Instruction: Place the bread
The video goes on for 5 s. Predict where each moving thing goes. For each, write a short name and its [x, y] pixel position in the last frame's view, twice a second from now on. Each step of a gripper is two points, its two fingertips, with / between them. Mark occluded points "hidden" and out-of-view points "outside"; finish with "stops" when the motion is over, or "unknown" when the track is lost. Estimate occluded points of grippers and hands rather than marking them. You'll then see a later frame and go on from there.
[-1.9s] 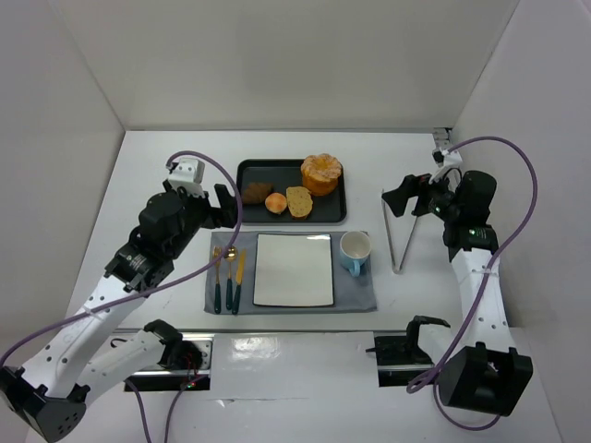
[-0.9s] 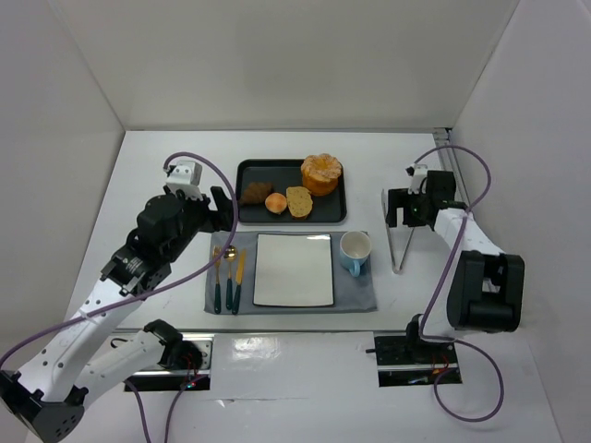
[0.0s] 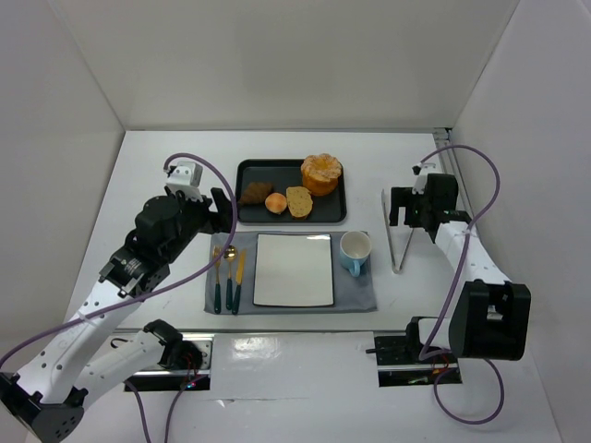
metal tongs: [400, 231] [400, 231] [399, 231] [397, 230] [394, 229] [395, 225] [400, 197] [395, 188] [394, 173] [367, 165] [357, 161]
robot's right gripper: [391, 216]/[420, 216] [389, 224]/[418, 226] [383, 231]/[411, 233] [382, 235]/[411, 237] [381, 236]/[405, 237] [391, 231]/[397, 231] [396, 203]/[403, 203] [389, 196]/[401, 193] [387, 176]/[400, 173] [362, 168]/[372, 165] [355, 169]/[365, 166]

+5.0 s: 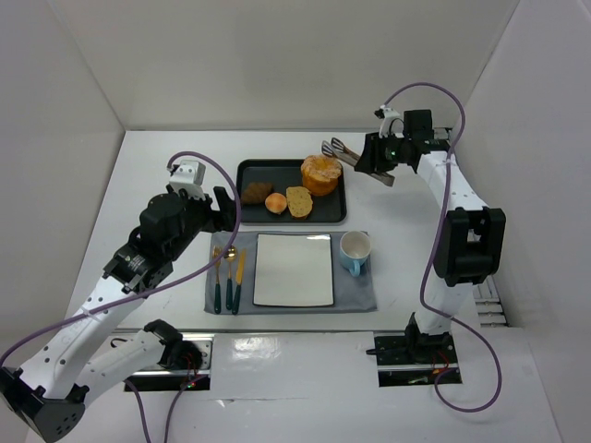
large round orange bread: [320, 174] [320, 174] [320, 174] [320, 174] [320, 174] [320, 174] [319, 174] [321, 171] [317, 165] [298, 187] [279, 217]
metal tongs: [356, 161] [359, 167] [360, 174] [359, 176] [358, 177] [357, 180] [356, 180] [359, 175] [361, 169] [348, 186] [332, 207]
robot's right gripper: [355, 168]/[365, 166] [355, 173]/[366, 171] [357, 180]/[370, 180] [356, 185]/[368, 185] [354, 183]/[367, 184] [352, 186]/[365, 189] [355, 185]/[358, 186] [358, 181]/[362, 182] [360, 174]/[364, 175] [356, 185]/[359, 185] [333, 215]/[334, 213]

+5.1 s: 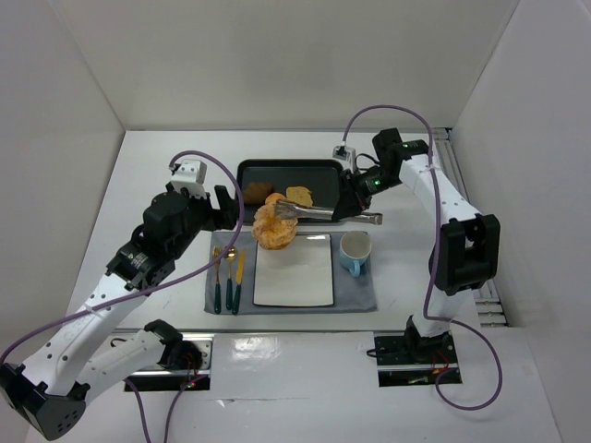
large round orange bread: [274, 226] [282, 245] [280, 259] [280, 261] [282, 262] stops
metal tongs: [328, 213] [331, 228] [330, 239] [330, 238] [332, 236] [339, 229] [356, 207] [394, 189] [412, 212] [413, 223] [411, 223]
robot's right gripper: [332, 218]/[334, 216] [337, 230]/[338, 228] [335, 243]/[337, 240] [334, 245]/[337, 239] [337, 243]/[340, 236] [342, 236]/[346, 230] [351, 214]/[356, 209] [392, 193]/[402, 192] [408, 215]/[421, 215] [405, 230]/[424, 231] [403, 227]/[426, 229]

